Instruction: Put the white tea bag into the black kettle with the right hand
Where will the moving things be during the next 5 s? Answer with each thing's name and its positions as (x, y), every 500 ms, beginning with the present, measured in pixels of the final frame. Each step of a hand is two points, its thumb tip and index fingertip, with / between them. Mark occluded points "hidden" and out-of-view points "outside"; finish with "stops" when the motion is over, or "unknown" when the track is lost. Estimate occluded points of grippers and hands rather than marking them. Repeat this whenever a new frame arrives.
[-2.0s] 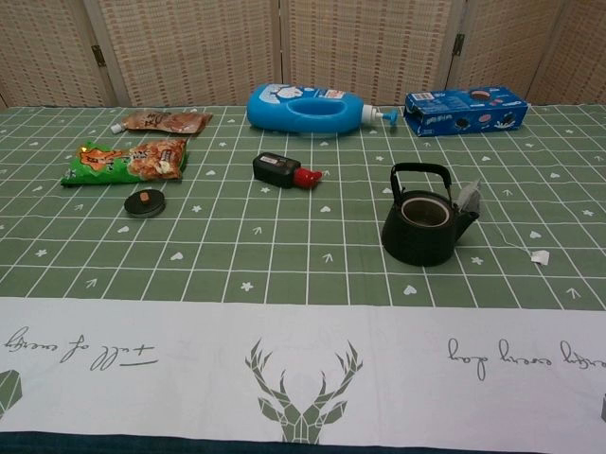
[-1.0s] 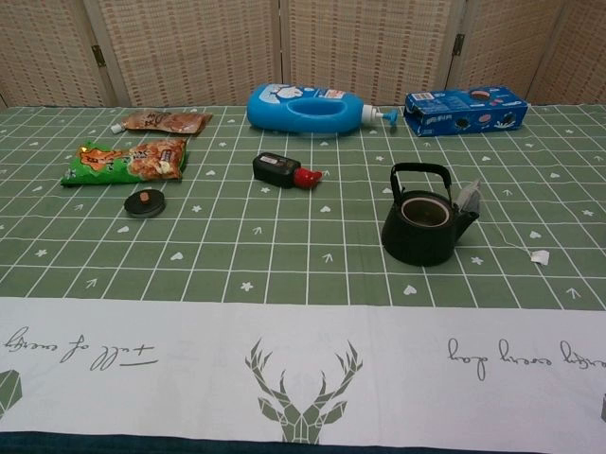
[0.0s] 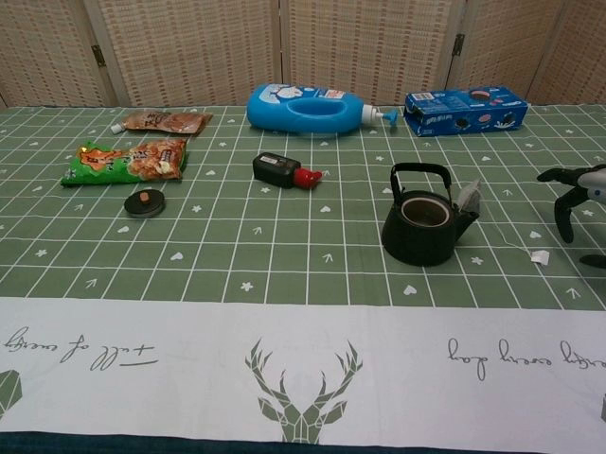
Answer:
white tea bag: (468, 200) (468, 200) (468, 200) (468, 200) (468, 200) (468, 200) (472, 206) (495, 240) (447, 183) (445, 213) (430, 207)
right robot hand: (581, 259)/(568, 240) (563, 263)/(549, 243) (555, 265)/(541, 245) (545, 268)/(531, 248) (541, 265)/(530, 252) (541, 263)/(533, 248) (541, 222)/(537, 206) (527, 147)/(524, 128) (500, 70)/(499, 49) (472, 83)/(470, 64) (462, 92)/(460, 74)

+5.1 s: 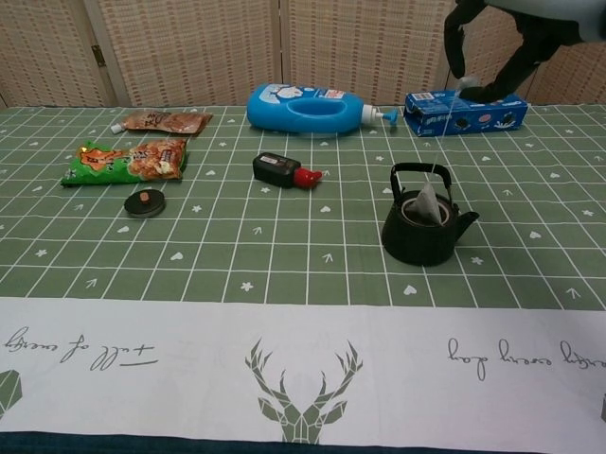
white tea bag: (426, 204) (425, 204) (423, 206) (423, 206) (423, 206) (423, 206) (423, 206) (422, 208) (422, 214) stops
right robot hand: (461, 94)/(459, 76) (470, 115)/(467, 98) (492, 173)/(488, 156) (508, 240)/(488, 210) (535, 248)/(458, 166) (547, 225)/(475, 147) (522, 240)/(467, 183) (480, 255)/(437, 204) (473, 265)/(433, 216) (475, 275)/(437, 222) (487, 246)/(439, 193)

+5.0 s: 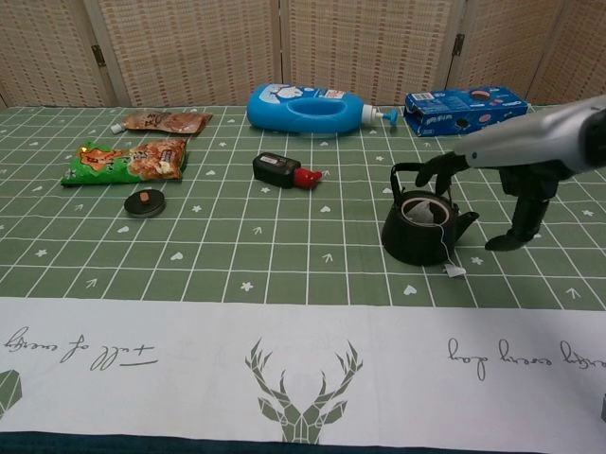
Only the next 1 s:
right robot hand: (487, 246)/(439, 193) (545, 164)/(462, 68) outside

